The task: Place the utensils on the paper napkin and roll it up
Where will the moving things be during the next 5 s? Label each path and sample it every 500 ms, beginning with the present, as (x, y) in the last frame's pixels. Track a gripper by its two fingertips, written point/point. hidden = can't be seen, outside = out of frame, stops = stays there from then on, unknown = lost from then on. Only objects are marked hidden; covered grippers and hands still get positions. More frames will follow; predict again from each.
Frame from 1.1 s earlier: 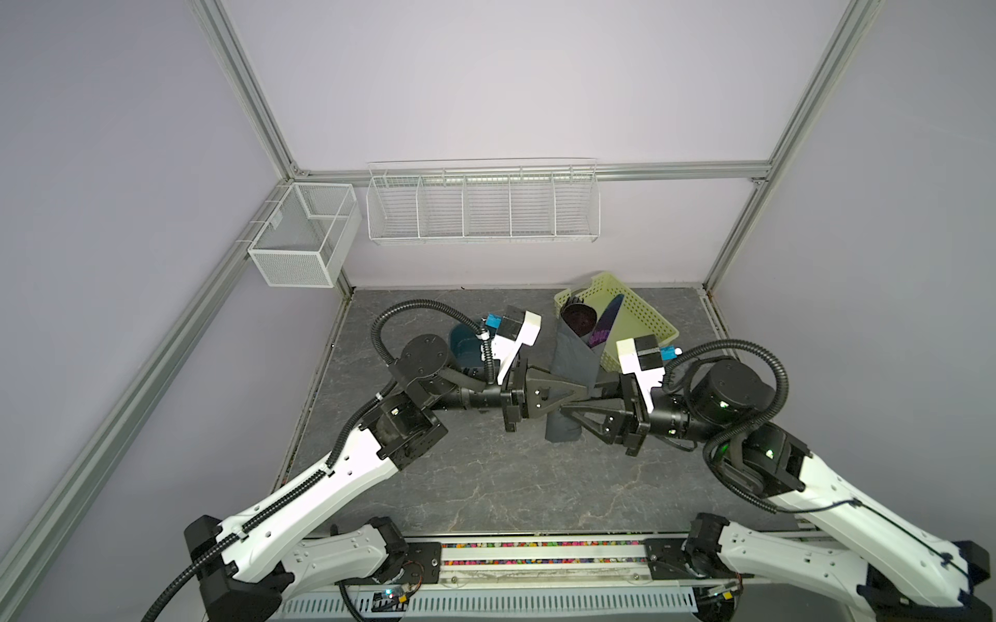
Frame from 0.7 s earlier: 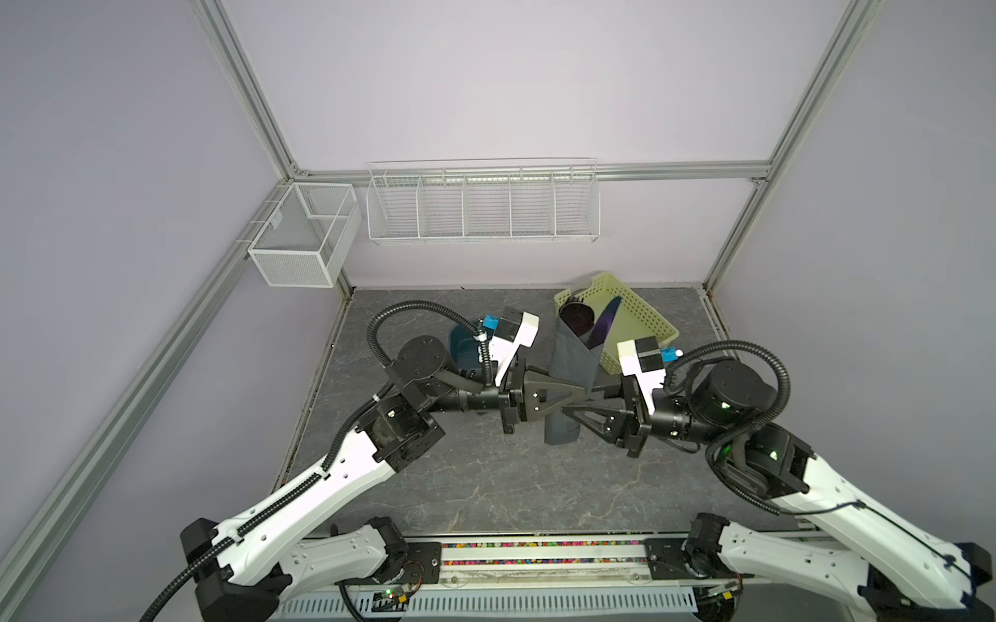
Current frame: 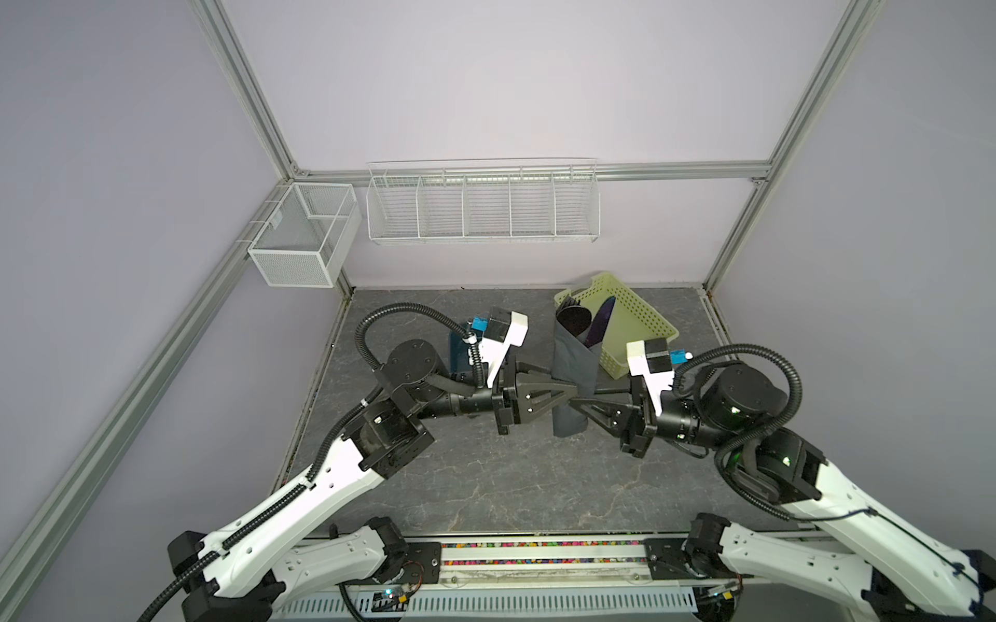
grey napkin roll with utensils: (576, 362) (579, 362) (579, 365) (579, 365) (583, 363) (577, 348) (593, 326) (601, 311) (603, 315) (603, 324) (601, 329)
left gripper: (579, 389)/(579, 386) (573, 384)/(573, 381) (574, 388)/(574, 385) (574, 389)/(574, 386) (553, 384)/(552, 373) (518, 384)/(517, 369) (515, 389)/(509, 376) (505, 384)/(495, 375) (506, 380)/(494, 373) (515, 381)/(502, 373) (522, 380)/(510, 372)
right gripper: (570, 401)/(579, 392) (571, 400)/(582, 390) (575, 396)/(587, 386) (576, 392)/(584, 386) (580, 389)/(586, 384) (579, 367)/(587, 362) (593, 336)/(600, 331) (602, 315)/(608, 310) (604, 316)/(609, 311) (603, 324)/(608, 319) (602, 329)/(607, 323)

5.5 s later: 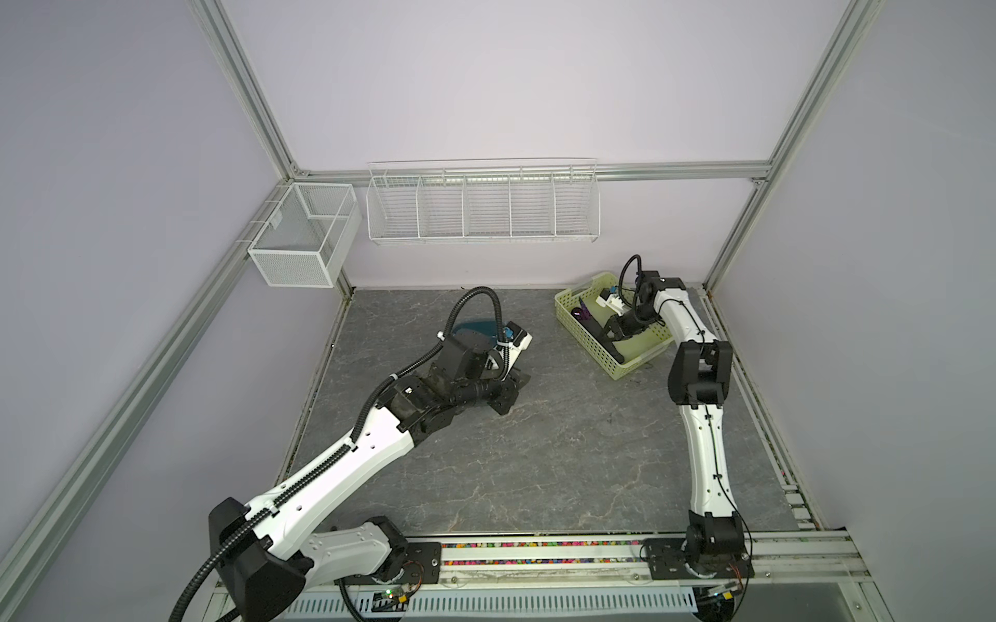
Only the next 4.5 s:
left gripper: (529, 379)/(517, 372) (530, 380)/(518, 373) (533, 382)/(521, 374) (519, 390)/(506, 382) (464, 396)/(452, 390) (417, 383)/(405, 380) (410, 374)/(398, 374) stops
right gripper: (601, 334)/(605, 328) (603, 330)/(608, 321) (608, 330)/(613, 318) (621, 335)/(624, 323) (633, 358)/(637, 348) (641, 386)/(645, 377) stops

